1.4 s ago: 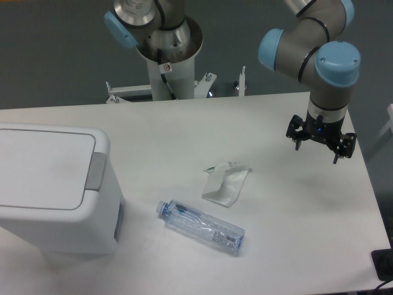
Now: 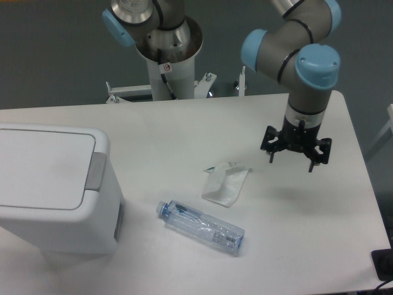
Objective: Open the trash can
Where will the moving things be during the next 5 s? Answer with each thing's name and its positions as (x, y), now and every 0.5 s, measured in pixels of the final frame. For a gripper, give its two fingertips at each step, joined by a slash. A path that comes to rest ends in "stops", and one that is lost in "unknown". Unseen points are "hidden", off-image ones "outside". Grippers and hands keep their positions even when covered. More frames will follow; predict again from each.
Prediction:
white trash can lid: (43, 169) (43, 169) (43, 169) (43, 169) (43, 169) (43, 169) (34, 159) (2, 124) (2, 130) (1, 137) (1, 140)
gripper: (310, 168)/(274, 160) (277, 181)/(241, 176) (233, 200)/(195, 191) (196, 191)/(152, 178) (154, 191)/(110, 175) (142, 191)/(98, 174) (141, 193)/(98, 176) (141, 193)/(98, 176) (143, 192)/(99, 174) (221, 194)/(177, 184) (300, 189)/(259, 182)

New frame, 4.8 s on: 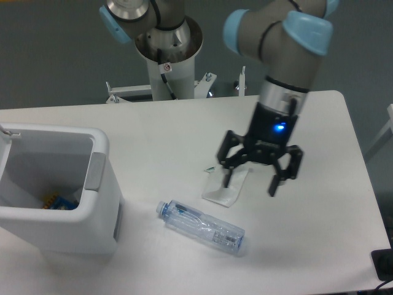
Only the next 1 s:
gripper: (271, 193)/(229, 185) (322, 186)/(282, 180) (330, 172)/(292, 164)

